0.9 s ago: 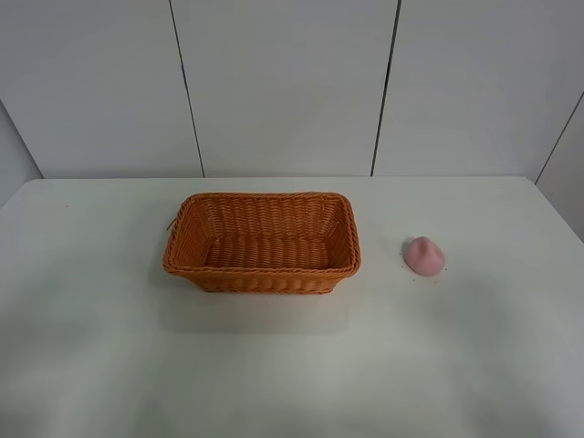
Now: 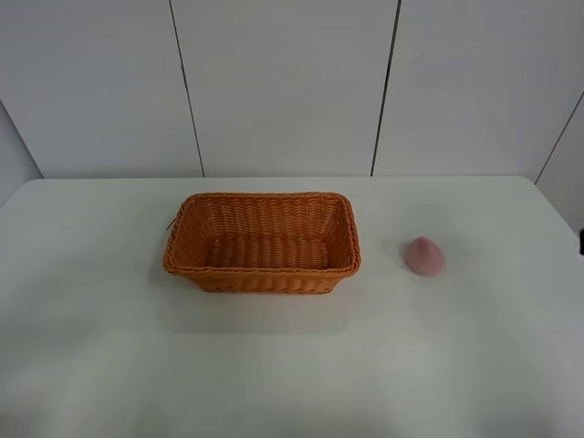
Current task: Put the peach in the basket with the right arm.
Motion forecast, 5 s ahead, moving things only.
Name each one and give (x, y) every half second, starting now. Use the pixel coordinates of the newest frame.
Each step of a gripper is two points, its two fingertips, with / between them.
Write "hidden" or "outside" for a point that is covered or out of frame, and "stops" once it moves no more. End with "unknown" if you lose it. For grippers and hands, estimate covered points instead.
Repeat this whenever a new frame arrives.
pink peach: (424, 256) (424, 256) (424, 256) (424, 256) (424, 256) (424, 256) (425, 255) (428, 250) (441, 176) (440, 145) (318, 169)
black robot gripper: outside (460, 215)/(534, 215) (406, 233)/(464, 229) (411, 242)/(467, 240) (405, 251)/(460, 250) (400, 254)/(453, 253) (409, 256)/(449, 251) (424, 256)/(444, 245) (437, 184)/(459, 172) (435, 153)/(459, 141) (317, 176)/(338, 161)

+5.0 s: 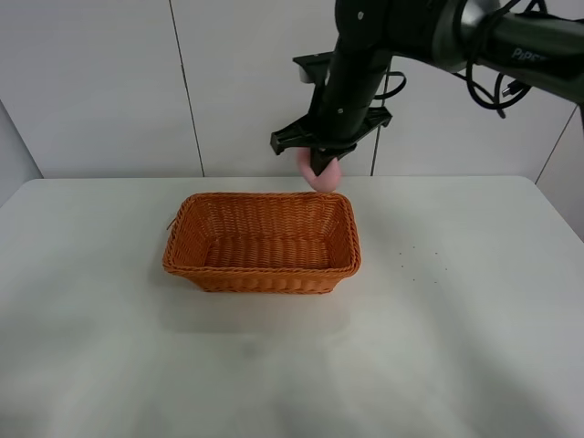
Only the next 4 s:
pink peach: (318, 169) (260, 228) (260, 249) (258, 254) stops
black robot gripper: (317, 176)/(338, 161) (258, 234)/(272, 222) (245, 258)/(288, 236) (254, 205)/(307, 187) (313, 152)/(367, 142) (395, 141)/(450, 139) (436, 131)/(496, 131) (506, 161)/(581, 161) outside

